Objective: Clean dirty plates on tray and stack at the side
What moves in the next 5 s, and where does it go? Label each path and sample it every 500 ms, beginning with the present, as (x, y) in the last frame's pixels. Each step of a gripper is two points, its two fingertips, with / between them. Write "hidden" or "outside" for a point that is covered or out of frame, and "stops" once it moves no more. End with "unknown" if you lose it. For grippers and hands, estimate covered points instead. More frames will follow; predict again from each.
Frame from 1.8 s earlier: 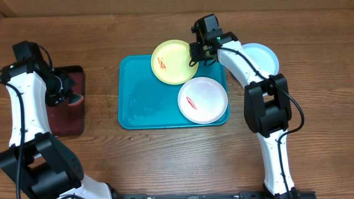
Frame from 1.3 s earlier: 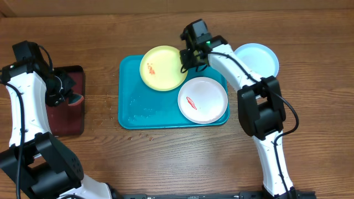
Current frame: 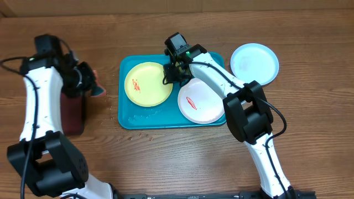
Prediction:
yellow plate: (149, 84) (148, 85) (148, 86) (145, 88) stops
orange and green sponge: (96, 85) (117, 86) (137, 87) (143, 91) (137, 88) (137, 86) (146, 85) (146, 88) (147, 90) (147, 93) (135, 97)
robot's left gripper: (96, 84)/(96, 84) (131, 75)/(131, 75) (154, 82)/(154, 81) (138, 90)/(139, 90) (126, 88)/(126, 88) (145, 79)/(145, 78) (144, 83)/(145, 82) (134, 87)/(134, 87) (126, 91)/(126, 91) (148, 91)/(148, 91) (132, 96)/(132, 96)
robot's right gripper: (172, 80)/(172, 80) (171, 84)/(172, 84) (172, 84)/(172, 84) (169, 86)/(169, 86) stops

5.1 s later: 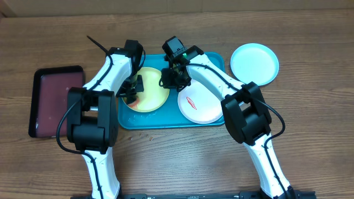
yellow plate: (145, 90) (145, 90) (145, 90) (145, 90) (147, 88) (150, 73) (146, 57) (150, 64) (190, 59) (231, 55) (262, 53)
orange and green sponge: (132, 98) (133, 98) (133, 99) (133, 99) (117, 80) (86, 79) (63, 92) stops
robot's left gripper: (127, 96)/(127, 96) (134, 82)/(134, 82) (154, 88)/(154, 88) (127, 99)/(127, 99) (122, 69)/(122, 69) (75, 84)/(76, 84) (60, 92)/(60, 92) stops
robot's right gripper: (169, 87)/(169, 87) (169, 87)/(169, 87) (169, 87)/(169, 87) (170, 88)/(170, 88) (169, 87)/(169, 87) (176, 55)/(176, 55) (154, 43)/(154, 43) (150, 56)/(150, 56) (172, 48)/(172, 48) (267, 43)/(267, 43) (284, 58)/(285, 59)

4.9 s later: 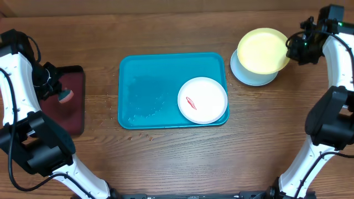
yellow plate: (264, 51) (254, 64) stops
white plate: (202, 100) (202, 100) (202, 100) (202, 100) (201, 100) (196, 100) (174, 95) (171, 96) (170, 96) (172, 96) (174, 96)
orange and green sponge: (63, 92) (64, 91) (65, 91) (65, 90) (67, 89) (72, 86) (101, 81) (136, 85) (158, 87) (164, 88) (169, 94)
robot's left gripper: (61, 92)/(61, 92) (62, 91)/(62, 91) (62, 91)/(63, 91) (62, 90)/(62, 90) (63, 89)/(64, 89) (70, 86)/(70, 86) (105, 76)/(105, 76) (148, 81)/(148, 81) (159, 85)/(159, 85) (160, 85)/(160, 85) (176, 92)/(176, 92)
robot's right gripper: (287, 56)/(287, 57) (257, 58)/(273, 62) (209, 75)/(219, 68) (213, 87)/(220, 80) (214, 89)/(219, 85) (214, 88)/(214, 88) (189, 87)/(191, 87) (191, 94)/(203, 91) (185, 95)/(199, 93) (196, 95)/(199, 95) (198, 95)/(199, 95)

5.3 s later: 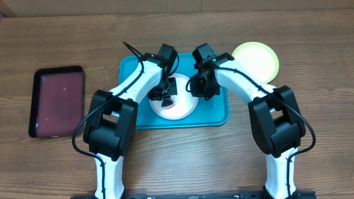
white plate: (174, 96) (172, 97) (172, 98) (171, 96) (169, 93) (173, 94) (172, 94) (171, 93) (175, 95) (172, 95) (166, 92)
orange and green sponge: (167, 100) (167, 94) (172, 96) (163, 95) (156, 92) (170, 91) (164, 89) (163, 92) (168, 99) (154, 95) (117, 76)
teal tray: (173, 91) (173, 91) (173, 91) (173, 91) (173, 91) (173, 91) (172, 90) (169, 89) (169, 89) (167, 89) (166, 89)
robot's left gripper: (165, 98)/(166, 98) (154, 92)/(154, 92) (179, 95)/(179, 95) (146, 97)/(146, 97) (158, 84)/(158, 84) (175, 91)/(175, 91) (156, 82)/(157, 82) (154, 90)/(154, 90) (177, 99)/(177, 99) (148, 94)/(148, 94) (116, 67)/(116, 67)
robot's right gripper: (198, 95)/(199, 95) (196, 96)/(197, 96) (196, 95)/(197, 95) (193, 96)/(194, 96) (195, 96)/(196, 96) (197, 95)/(199, 95) (197, 96)/(198, 96) (195, 96)/(196, 96) (198, 95)/(198, 95) (195, 95)/(195, 95) (192, 90)/(192, 90)

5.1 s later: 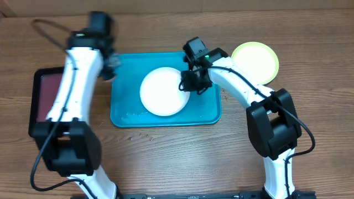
white plate: (165, 91) (155, 92) (159, 92) (164, 83) (174, 58) (180, 51) (193, 56) (254, 51) (255, 61) stops
orange and green sponge: (109, 72) (72, 95) (67, 102) (64, 105) stops
robot's left gripper: (101, 71)/(101, 70) (69, 95)/(69, 94) (58, 106)/(64, 100) (54, 90)/(60, 82) (50, 91)/(66, 69) stops
robot's right gripper: (188, 87)/(188, 87) (180, 86)/(180, 86) (182, 88)/(182, 88) (189, 74)/(189, 74) (192, 44)/(192, 44) (191, 35)/(191, 35) (218, 42)/(218, 42) (279, 60)/(279, 60) (269, 68)/(277, 72) (260, 63)/(284, 74) (231, 86)/(257, 92)

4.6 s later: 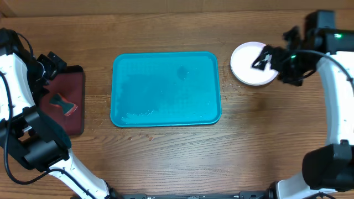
robot's right gripper: (250, 70)/(275, 79) (231, 87)/(257, 92) (232, 86)/(258, 92) (230, 71)/(256, 72) (237, 81)/(265, 78) (235, 110)/(261, 103) (237, 119)/(263, 110) (239, 122)/(265, 111) (244, 119)/(270, 110) (253, 113)/(282, 106) (254, 111)/(283, 106)

